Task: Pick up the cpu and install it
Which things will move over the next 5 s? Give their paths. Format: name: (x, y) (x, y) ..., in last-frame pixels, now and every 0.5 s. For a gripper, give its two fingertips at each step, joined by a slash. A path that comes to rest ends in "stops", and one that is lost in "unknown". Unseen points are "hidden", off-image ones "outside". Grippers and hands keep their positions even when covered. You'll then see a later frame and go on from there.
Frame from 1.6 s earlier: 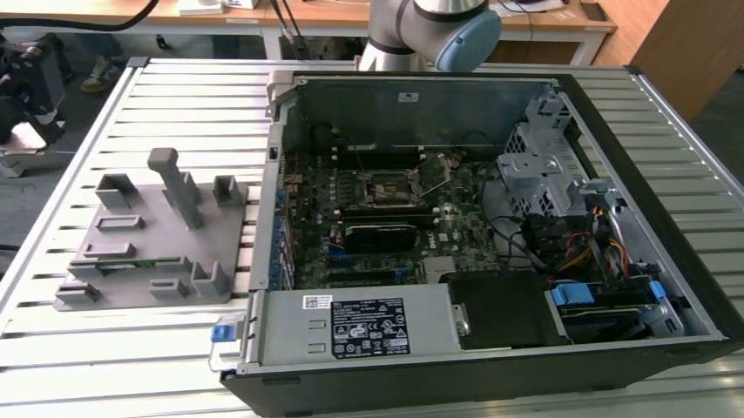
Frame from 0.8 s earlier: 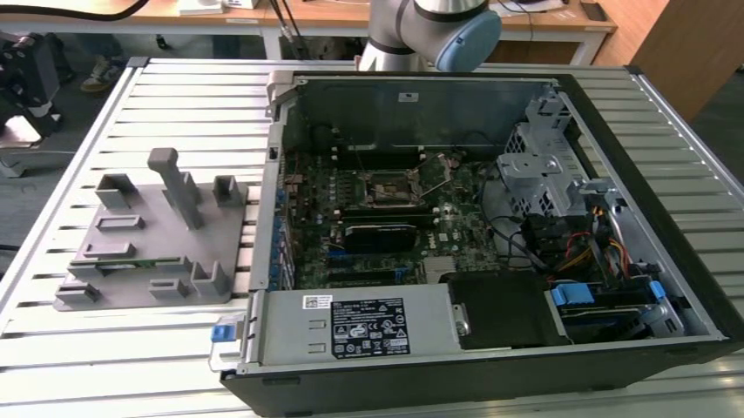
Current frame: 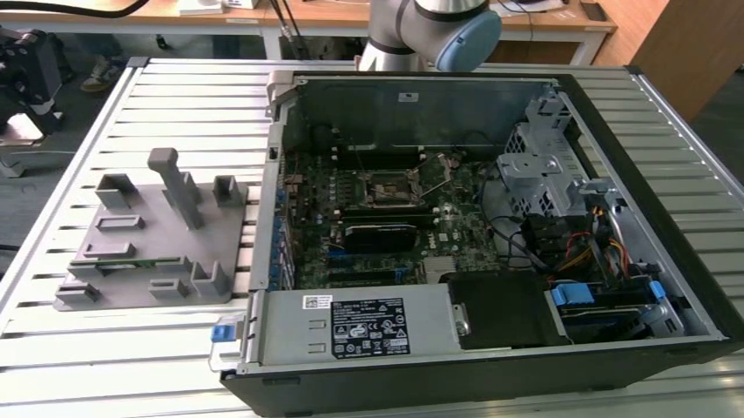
cpu chip: (22, 128) (25, 128) (28, 128) (31, 128) (35, 128) (38, 128) (41, 128) (46, 128) (50, 128) (53, 128) (57, 128)
gripper: (54, 138)/(9, 138) (58, 137)/(13, 137) (61, 137)/(16, 137) (64, 137)/(19, 137) (67, 136)/(22, 137) (70, 136)/(26, 136) (74, 136)/(29, 136) (77, 136)/(33, 136) (81, 136)/(37, 136) (85, 136)/(40, 136) (88, 136)/(44, 136)

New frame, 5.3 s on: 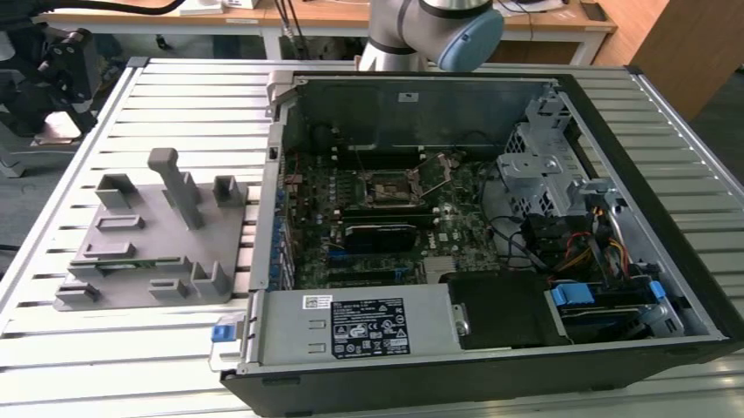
cpu chip: (59, 128) (63, 128) (67, 128) (71, 128) (75, 128) (79, 128) (83, 128) (87, 128) (91, 128) (95, 128) (100, 128)
gripper: (90, 136)/(46, 136) (94, 136)/(50, 136) (98, 136)/(53, 136) (101, 136)/(57, 136) (105, 135)/(61, 135) (109, 135)/(65, 135) (113, 135)/(69, 135) (116, 135)/(72, 135) (121, 135)/(77, 135) (125, 135)/(81, 135) (129, 135)/(86, 135)

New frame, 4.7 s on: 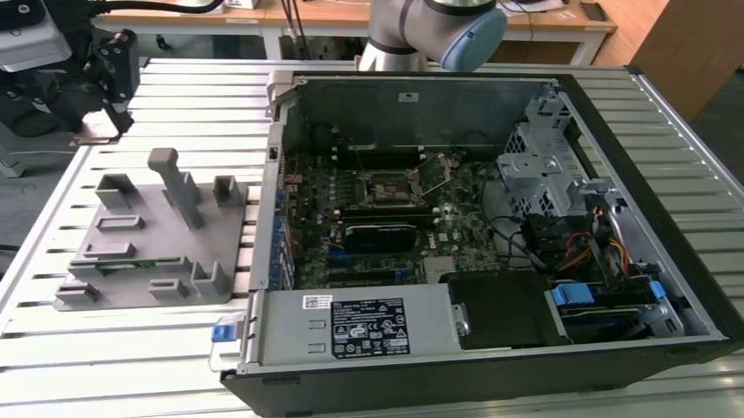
cpu chip: (98, 128) (102, 128) (107, 128) (111, 128) (117, 127) (121, 127) (126, 127) (130, 127) (135, 127) (139, 127) (144, 127)
gripper: (127, 135)/(83, 135) (131, 135)/(88, 135) (136, 135)/(93, 135) (141, 135)/(98, 135) (146, 135)/(103, 135) (151, 135)/(107, 135) (155, 135)/(111, 135) (159, 135)/(116, 135) (163, 135)/(120, 135) (167, 135)/(125, 135) (173, 134)/(130, 134)

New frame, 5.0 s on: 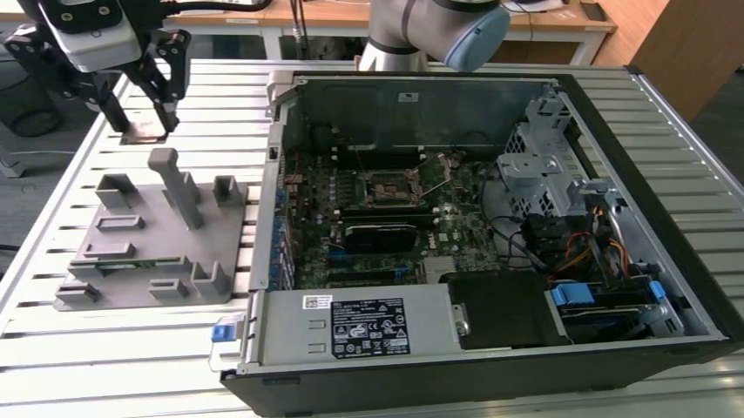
cpu chip: (144, 127) (149, 127) (153, 127) (158, 127) (164, 127) (170, 126) (175, 126) (180, 125) (185, 125) (190, 125) (196, 125)
gripper: (173, 134)/(130, 134) (177, 134)/(134, 134) (182, 134)/(139, 134) (186, 134)/(144, 134) (191, 134)/(149, 134) (197, 133)/(154, 133) (202, 133)/(160, 133) (207, 133)/(165, 133) (212, 133)/(170, 133) (218, 133)/(176, 133) (223, 132)/(181, 132)

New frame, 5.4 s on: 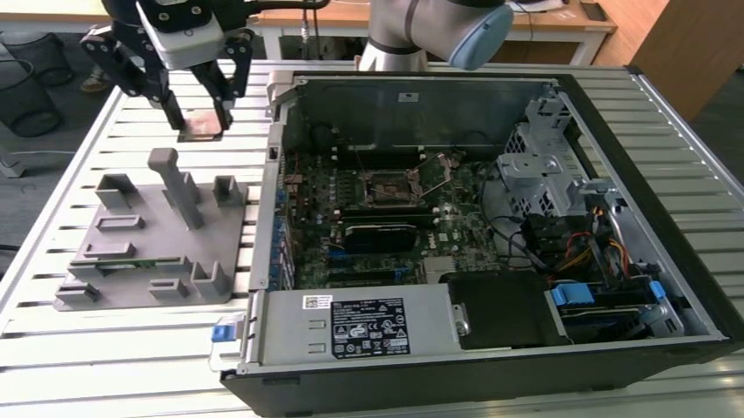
cpu chip: (200, 125) (206, 125) (212, 124) (217, 124) (223, 124) (229, 124) (235, 124) (239, 123) (245, 123) (250, 123) (255, 123)
gripper: (227, 132)/(185, 132) (232, 132)/(191, 132) (237, 131)/(196, 131) (243, 131)/(202, 131) (248, 131)/(207, 131) (254, 131)/(213, 131) (260, 131)/(219, 130) (265, 130)/(224, 130) (270, 130)/(229, 130) (275, 130)/(234, 130) (280, 129)/(240, 129)

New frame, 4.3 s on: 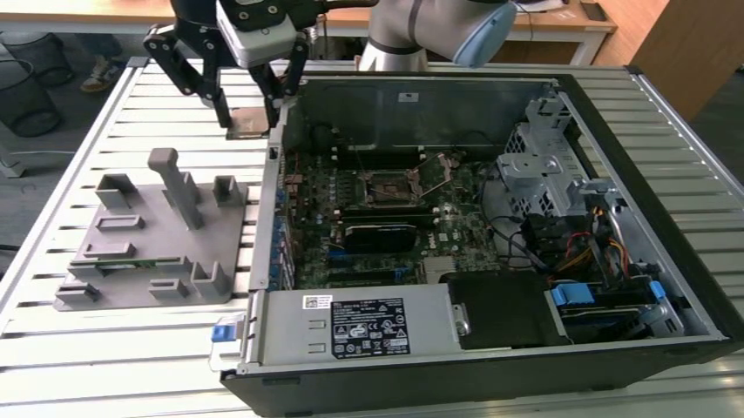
cpu chip: (248, 123) (253, 123) (258, 122) (263, 122) (269, 121) (275, 119) (281, 117) (288, 115) (294, 114) (300, 112) (306, 111)
gripper: (273, 130)/(232, 130) (278, 129)/(238, 129) (283, 129)/(243, 129) (288, 128)/(248, 128) (293, 128)/(253, 127) (298, 126)/(259, 126) (305, 124)/(266, 124) (311, 122)/(272, 122) (317, 121)/(279, 121) (323, 119)/(285, 119) (329, 118)/(291, 118)

